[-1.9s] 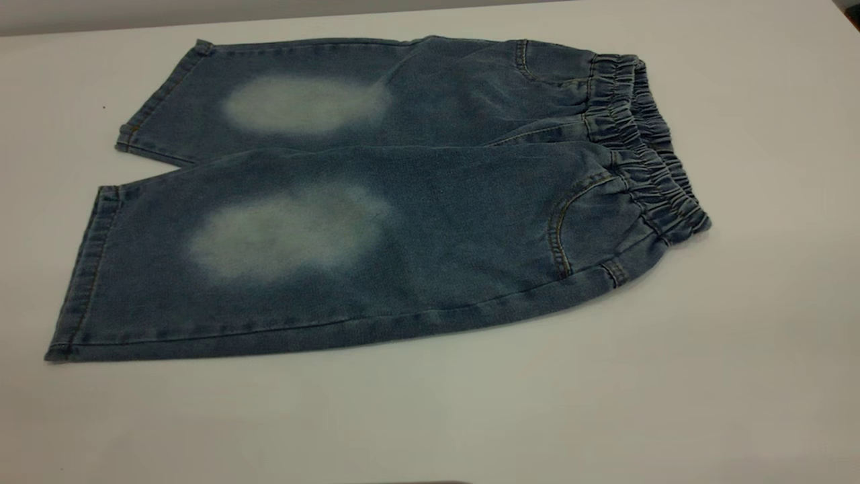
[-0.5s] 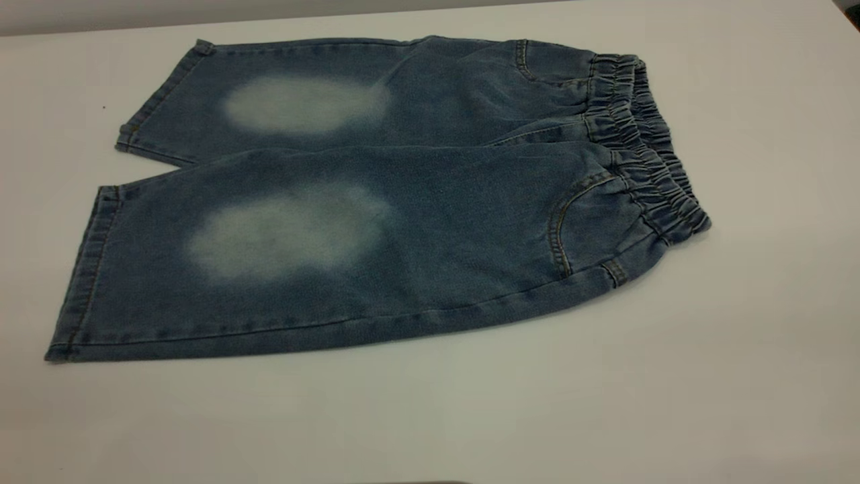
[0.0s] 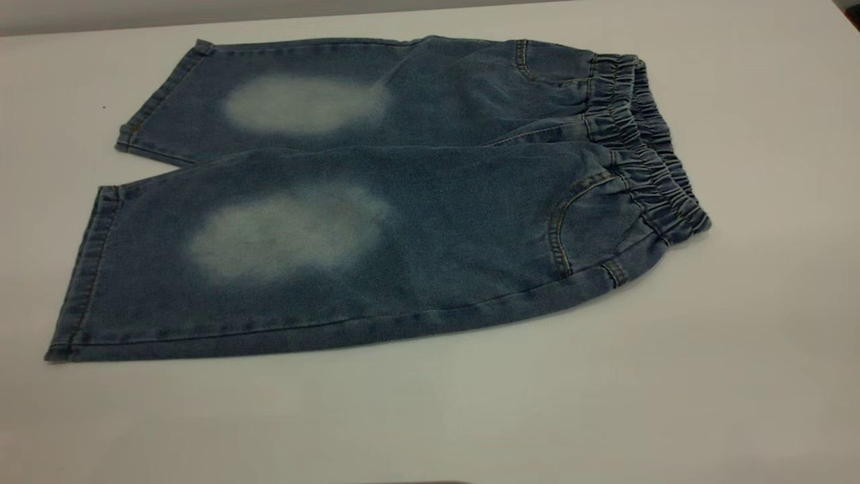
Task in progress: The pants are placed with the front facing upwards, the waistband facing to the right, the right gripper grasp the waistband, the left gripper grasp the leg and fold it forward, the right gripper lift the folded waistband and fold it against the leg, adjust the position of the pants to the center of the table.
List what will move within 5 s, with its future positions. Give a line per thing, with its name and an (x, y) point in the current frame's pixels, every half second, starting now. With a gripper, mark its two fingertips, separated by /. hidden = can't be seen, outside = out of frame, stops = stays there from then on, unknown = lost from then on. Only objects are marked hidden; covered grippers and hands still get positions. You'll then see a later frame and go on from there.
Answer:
robot's right gripper: outside outside outside outside (766, 50)/(824, 85) (704, 160)/(754, 192) (686, 202)/(734, 230) (649, 187)/(689, 219) (608, 159)/(630, 194) (618, 134)/(633, 169) (638, 177)/(640, 181)

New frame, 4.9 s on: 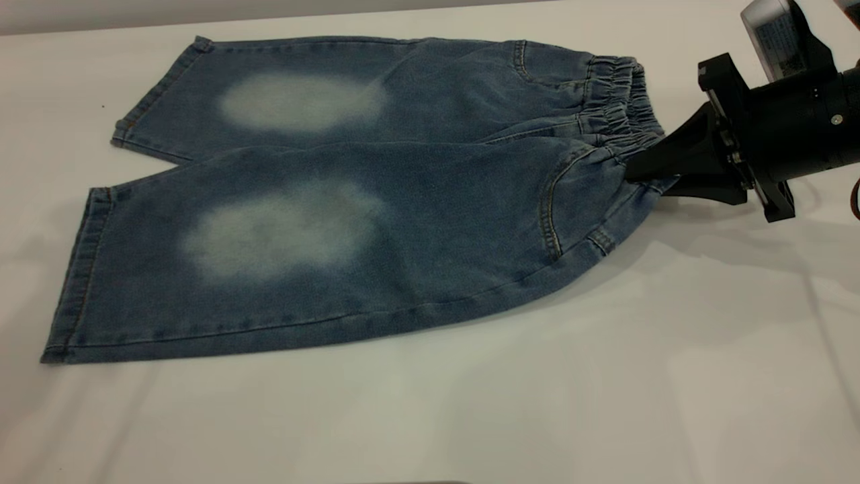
blue denim pants: (361, 194) (361, 194) (361, 194) (361, 194) (361, 194) (361, 191) (374, 186) (396, 181) (404, 160) (408, 135) (413, 110)
robot's left gripper: outside (15, 120)/(69, 110) outside/(19, 267) (14, 306)/(77, 300) (50, 347)/(112, 345) (75, 346)/(103, 346) (55, 300)/(61, 300) (76, 208)/(82, 208) (105, 132)/(112, 132) (180, 69)/(185, 70) (220, 24)/(225, 26)
robot's right gripper: (637, 174)/(639, 178) (639, 183)/(642, 186) (640, 188)/(642, 191) (641, 193)/(643, 196) (641, 194)/(643, 197) (641, 194)/(643, 197) (651, 155)/(653, 158) (686, 171)/(689, 173) (700, 143)/(703, 146) (697, 115)/(700, 118) (685, 73)/(688, 75)

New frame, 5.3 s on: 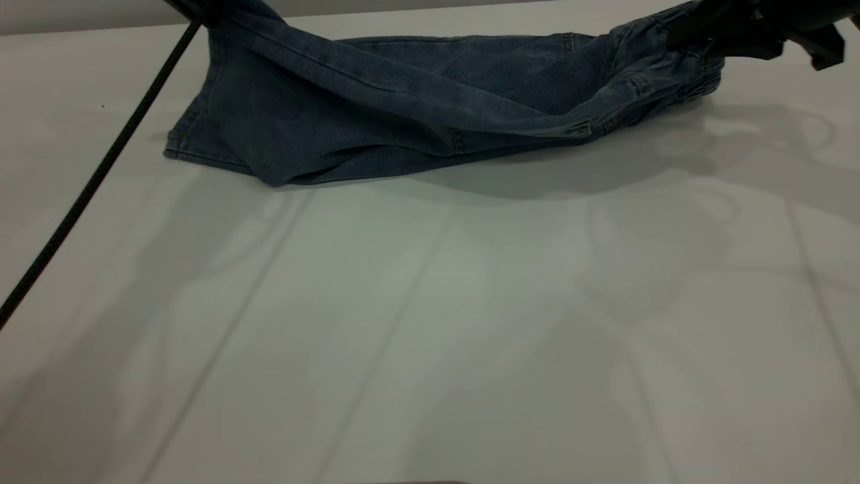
blue denim pants: (417, 97) (417, 94) (422, 90) (423, 86) (428, 80) (431, 81) (433, 83) (433, 83) (431, 83) (425, 83) (423, 87)
robot's left gripper: (236, 4)/(240, 5) (261, 7)/(265, 9) (265, 1)/(269, 3) (264, 4)/(269, 5) (242, 3)/(252, 7) outside outside/(276, 4) outside outside outside (309, 40)/(354, 56)
robot's right gripper: (673, 46)/(675, 48) (645, 38)/(647, 41) (647, 35)/(650, 38) outside/(659, 25) outside/(722, 28) (690, 11)/(721, 51) (669, 68)/(696, 107) (687, 48)/(717, 83) (662, 42)/(679, 83) (632, 73)/(636, 80) (615, 60)/(619, 64)

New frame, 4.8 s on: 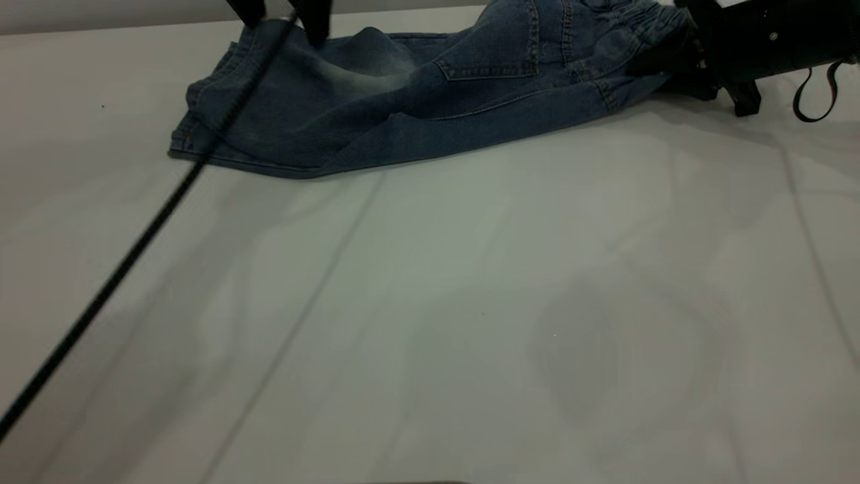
blue denim pants: (425, 83) (419, 95) (413, 106) (409, 110) (405, 109) (401, 108) (395, 107) (389, 106) (383, 106) (365, 112) (352, 117)
robot's left gripper: (291, 14)/(339, 29) (324, 103)/(366, 119) (368, 105)/(408, 125) (343, 43)/(386, 63) (270, 16)/(315, 23) (291, 69)/(333, 76) (293, 78)/(334, 84) outside/(255, 9) outside outside outside
robot's right gripper: (627, 74)/(631, 79) outside outside outside outside outside outside outside (330, 7)/(340, 11) (315, 32)/(365, 50) (471, 8)/(515, 39)

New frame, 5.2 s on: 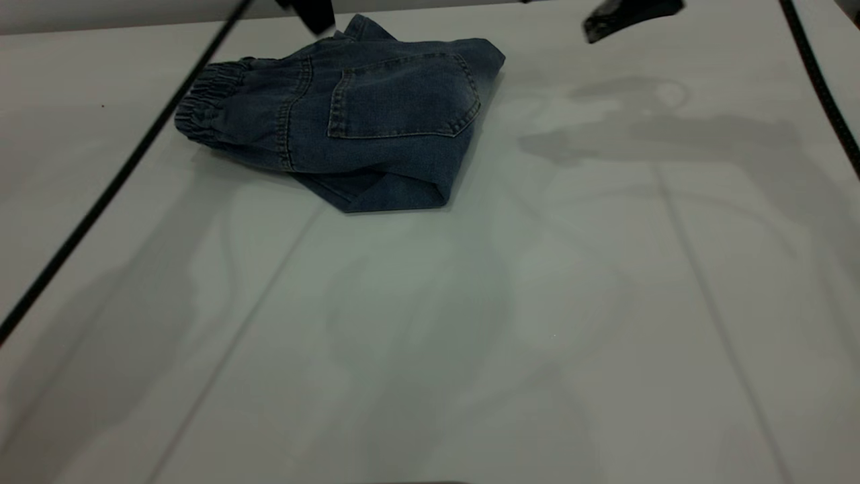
blue denim pants: (352, 117) (349, 119) (370, 123) (428, 131) (454, 134) stops
robot's left gripper: outside/(343, 18) (355, 96)/(360, 128) (363, 125)/(391, 152) (456, 129)/(497, 154) outside outside outside outside outside outside outside
robot's right gripper: (537, 6)/(581, 34) (547, 9)/(591, 35) (548, 9)/(592, 35) (570, 1)/(613, 28) outside/(642, 23) outside outside outside outside outside outside

